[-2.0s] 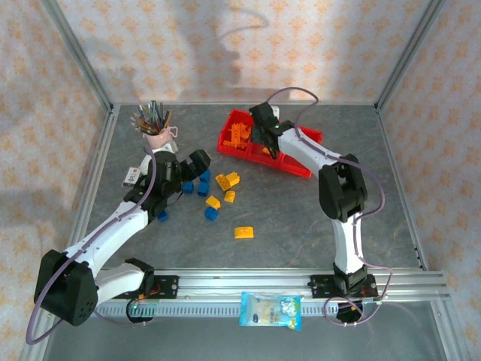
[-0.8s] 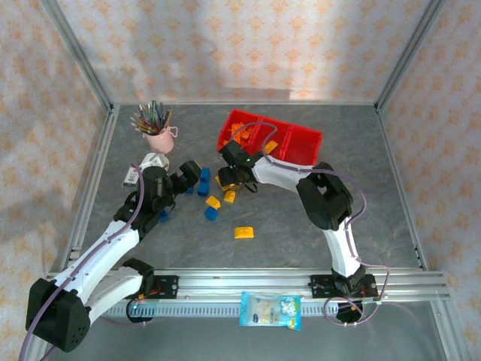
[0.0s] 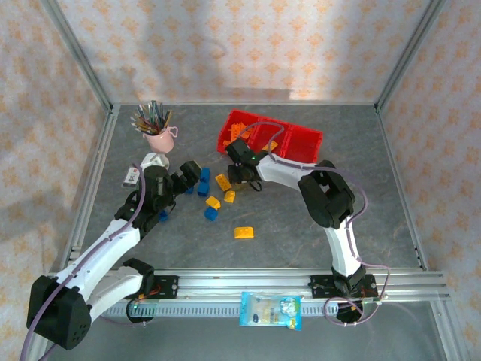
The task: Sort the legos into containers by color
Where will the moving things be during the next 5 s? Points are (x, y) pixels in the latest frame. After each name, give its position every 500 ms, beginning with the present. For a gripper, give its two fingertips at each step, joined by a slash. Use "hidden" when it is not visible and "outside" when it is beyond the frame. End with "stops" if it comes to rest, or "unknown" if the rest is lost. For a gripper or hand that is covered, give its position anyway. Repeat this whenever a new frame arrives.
small yellow lego brick: (238, 183) hidden hidden hidden (270, 135) (270, 135) (270, 135) (270, 135) (270, 135) hidden hidden
long yellow lego brick: (223, 182) (223, 182) (223, 182) (223, 182) (223, 182) (224, 183) (224, 183) (228, 181) (237, 172) hidden (267, 143)
robot's left gripper: (177, 180)/(196, 166) (182, 180)/(201, 167) (196, 172)/(215, 160) (197, 168)/(216, 157) (185, 171)/(204, 159) (173, 180)/(192, 166) (170, 181)/(188, 167) (170, 182)/(189, 167) (181, 180)/(199, 167) (200, 170)/(218, 158) (200, 168)/(219, 156)
robot's right gripper: (234, 176)/(245, 175) (242, 160)/(252, 160) (269, 135)/(278, 136) (261, 128)/(276, 130) (240, 163)/(258, 161) (220, 183)/(238, 178) (215, 181)/(229, 176) (220, 180)/(227, 178) (242, 149)/(250, 149) (265, 135)/(273, 136) (261, 135)/(274, 136)

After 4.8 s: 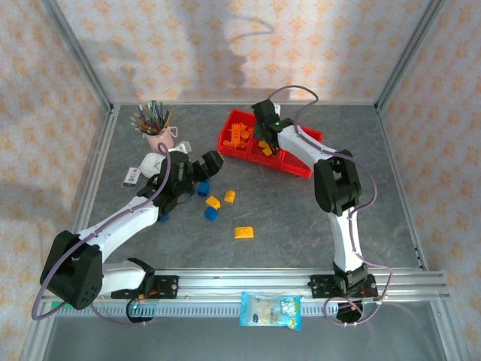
small yellow lego brick: (230, 196) (230, 196) (230, 196) (230, 196) (230, 197) hidden hidden hidden (263, 138) hidden (263, 138)
robot's left gripper: (201, 168)/(219, 157) (196, 172)/(214, 160) (183, 182)/(201, 169) (181, 184)/(199, 171) (182, 186)/(199, 172) (182, 186)/(199, 172) (191, 184)/(209, 171) (202, 175)/(221, 163) (205, 169)/(223, 158) (200, 167)/(219, 156) (181, 179)/(199, 166)
robot's right gripper: (260, 131)/(272, 132) (251, 148)/(266, 148) (232, 175)/(251, 177) (226, 188)/(241, 189) (227, 195)/(236, 196) (231, 193)/(237, 194) (250, 167)/(254, 168) (269, 134)/(273, 135) (263, 128)/(274, 130) (257, 140)/(272, 141) (238, 176)/(256, 176)

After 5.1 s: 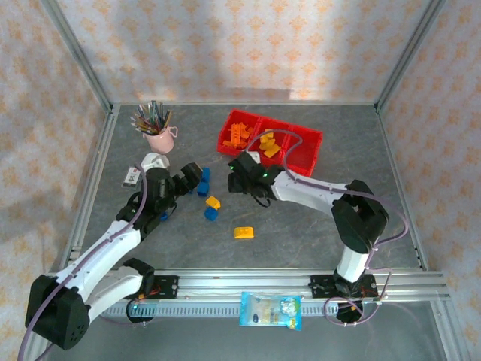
small yellow lego brick: (213, 202) hidden (216, 205) (220, 204) (224, 204) hidden hidden hidden hidden (280, 135) (280, 135)
robot's left gripper: (178, 181)/(197, 168) (168, 188)/(187, 174) (163, 190)/(182, 175) (163, 190)/(182, 175) (165, 191)/(184, 176) (180, 179)/(198, 166) (197, 167)/(215, 155) (201, 165)/(219, 153) (196, 161)/(214, 149) (183, 176)/(201, 164) (174, 193)/(192, 179)
robot's right gripper: (235, 182)/(253, 182) (210, 200)/(230, 196) (205, 202)/(222, 197) (217, 198)/(229, 196) (223, 191)/(230, 190) (253, 151)/(260, 152) (269, 131)/(276, 133) (269, 122)/(281, 125) (259, 137)/(275, 138) (247, 170)/(268, 167) (238, 224)/(260, 215)

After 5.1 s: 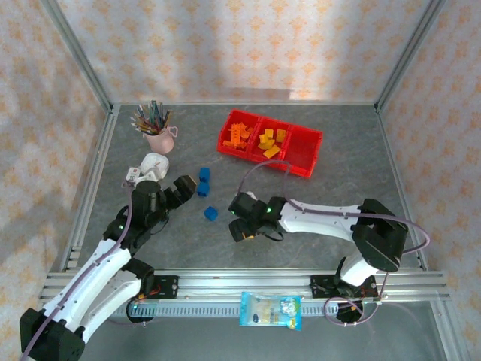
long yellow lego brick: (243, 232) (243, 232) hidden hidden hidden hidden (270, 139) hidden (270, 139) stops
robot's left gripper: (172, 194)/(191, 181) (168, 198)/(186, 183) (168, 198)/(187, 184) (168, 198)/(187, 184) (174, 187)/(193, 173) (186, 173)/(204, 160) (185, 170)/(203, 157) (173, 179)/(191, 165) (162, 191)/(180, 176) (157, 198)/(174, 181) (155, 199)/(172, 182)
robot's right gripper: (238, 230)/(260, 220) (231, 230)/(255, 226) (237, 234)/(256, 233) (237, 231)/(253, 230) (250, 174)/(266, 176) (260, 134)/(276, 137) (259, 132)/(279, 134) (242, 161)/(263, 159) (223, 205)/(243, 197) (206, 218)/(226, 208) (206, 217)/(219, 209)

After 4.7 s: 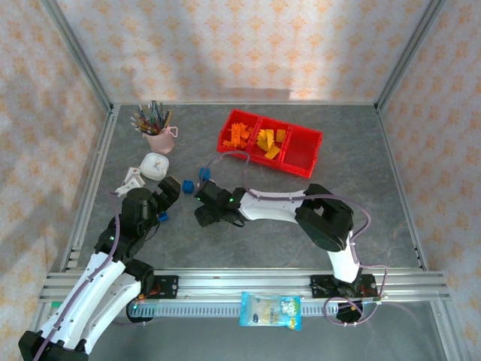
robot's left gripper: (155, 198)/(173, 181) (155, 199)/(173, 182) (159, 192)/(178, 176) (180, 177)/(199, 163) (198, 166)/(218, 154) (198, 165)/(217, 154) (182, 169)/(201, 157) (163, 183)/(182, 169) (152, 191)/(172, 174) stops
robot's right gripper: (203, 216)/(219, 207) (209, 213)/(218, 208) (219, 187)/(226, 185) (277, 149)/(284, 151) (301, 136)/(309, 139) (295, 133)/(310, 138) (251, 145)/(270, 147) (209, 180)/(230, 179) (196, 184)/(217, 182) (201, 188)/(215, 186) (202, 188)/(213, 187)

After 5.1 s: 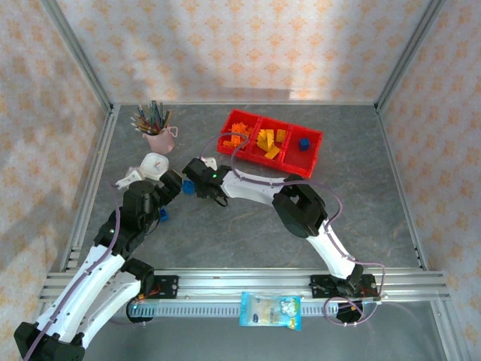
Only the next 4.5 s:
robot's left gripper: (155, 191)/(174, 175) (158, 191)/(177, 175) (175, 185)/(193, 171) (195, 184)/(215, 173) (198, 179)/(218, 168) (185, 176)/(205, 165) (163, 188)/(182, 173) (158, 192)/(178, 176) (160, 192)/(179, 176) (162, 192)/(182, 177)
robot's right gripper: (203, 188)/(213, 187) (209, 183)/(216, 182) (255, 149)/(262, 151) (304, 136)/(311, 139) (297, 137)/(311, 142) (244, 153)/(261, 153) (202, 176)/(221, 172) (196, 174)/(214, 172) (208, 176)/(217, 175) (214, 173)/(221, 173)

